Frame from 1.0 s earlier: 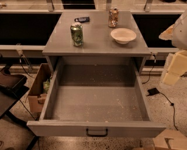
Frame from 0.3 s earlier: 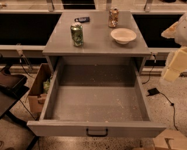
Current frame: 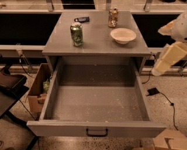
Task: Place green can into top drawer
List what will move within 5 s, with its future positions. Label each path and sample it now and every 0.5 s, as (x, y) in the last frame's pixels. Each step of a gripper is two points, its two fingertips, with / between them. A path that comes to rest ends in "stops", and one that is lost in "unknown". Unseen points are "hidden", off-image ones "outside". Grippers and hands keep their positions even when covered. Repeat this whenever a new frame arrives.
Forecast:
green can: (77, 35) (77, 35) (77, 35) (77, 35) (77, 35) (77, 35) (76, 35) (75, 35) (73, 35) (79, 37) (85, 38)
white gripper with yellow fingers: (155, 73)/(160, 31) (133, 57)/(143, 21) (112, 47)/(123, 14) (111, 47)/(122, 15) (103, 43)/(115, 14) (86, 37)/(100, 14) (77, 34)/(89, 16) (72, 34)/(80, 20) (67, 33)/(71, 24) (72, 35)/(77, 25) (78, 38)/(83, 25)

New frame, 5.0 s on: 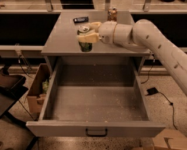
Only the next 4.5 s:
green can: (85, 38) (95, 58) (97, 70) (97, 77) (96, 84) (96, 88) stops
white gripper with yellow fingers: (78, 38)/(83, 25) (88, 59)/(93, 46) (91, 71)/(96, 58) (91, 78)/(96, 66) (90, 86)/(95, 74) (91, 89)/(95, 77) (91, 89)/(95, 77) (91, 94)/(97, 75) (93, 98)/(102, 71) (99, 96)/(108, 67)

